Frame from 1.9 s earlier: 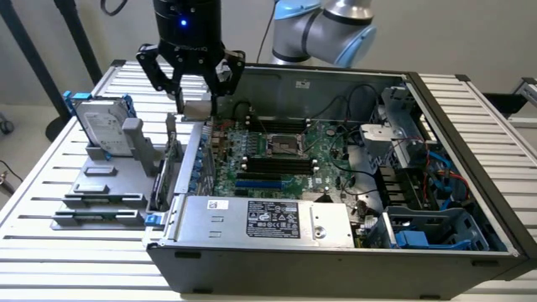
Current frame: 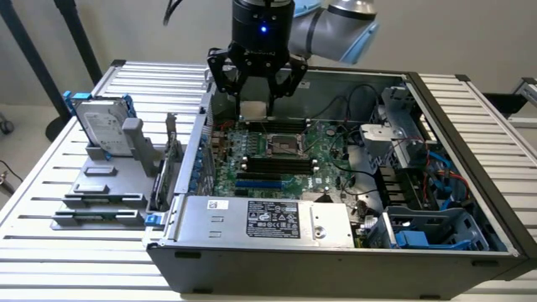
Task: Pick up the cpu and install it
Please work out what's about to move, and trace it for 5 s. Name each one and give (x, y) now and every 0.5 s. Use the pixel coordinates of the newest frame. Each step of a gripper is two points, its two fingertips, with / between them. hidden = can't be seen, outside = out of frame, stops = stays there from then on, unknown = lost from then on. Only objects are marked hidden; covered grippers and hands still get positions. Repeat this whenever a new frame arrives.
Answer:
silver CPU chip: (253, 111) (263, 110) (272, 109) (281, 109) (290, 108) stops
gripper: (267, 113)/(240, 112) (279, 113)/(253, 112) (289, 113)/(265, 111) (298, 112)/(274, 111) stops

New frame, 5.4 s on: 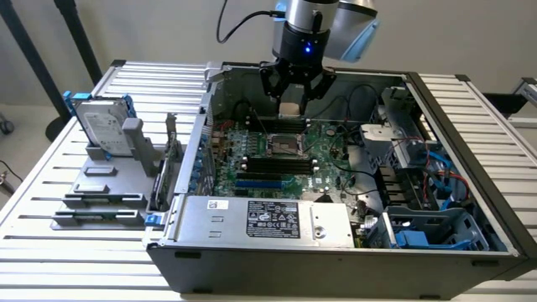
silver CPU chip: (289, 111) (289, 111) (288, 112) (288, 114) (288, 116) (288, 117) (288, 118) (288, 119) stops
gripper: (299, 113)/(278, 111) (299, 113)/(278, 111) (299, 115)/(278, 112) (299, 117)/(278, 113) (299, 119)/(278, 114) (299, 120)/(278, 114) (299, 122)/(279, 115) (298, 124)/(280, 115) (298, 125)/(280, 116) stops

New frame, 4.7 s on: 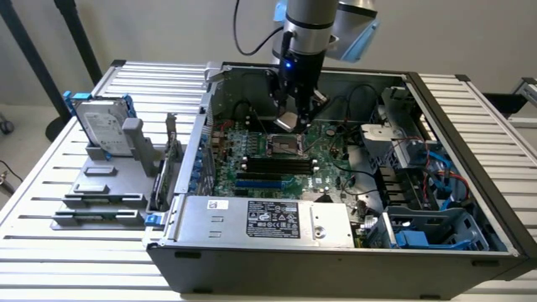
gripper: (297, 128)/(281, 117) (297, 129)/(282, 118) (297, 131)/(283, 118) (296, 132)/(284, 119) (296, 133)/(285, 120) (295, 134)/(286, 120) (294, 135)/(286, 121) stops

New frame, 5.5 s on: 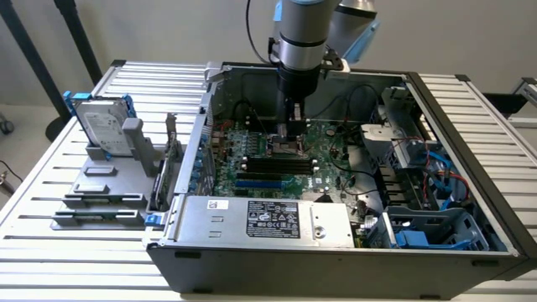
gripper: (291, 140)/(289, 125) (287, 142)/(286, 127) (286, 144)/(285, 129) (286, 144)/(285, 129) (286, 145)/(285, 130) (286, 146)/(285, 131) stops

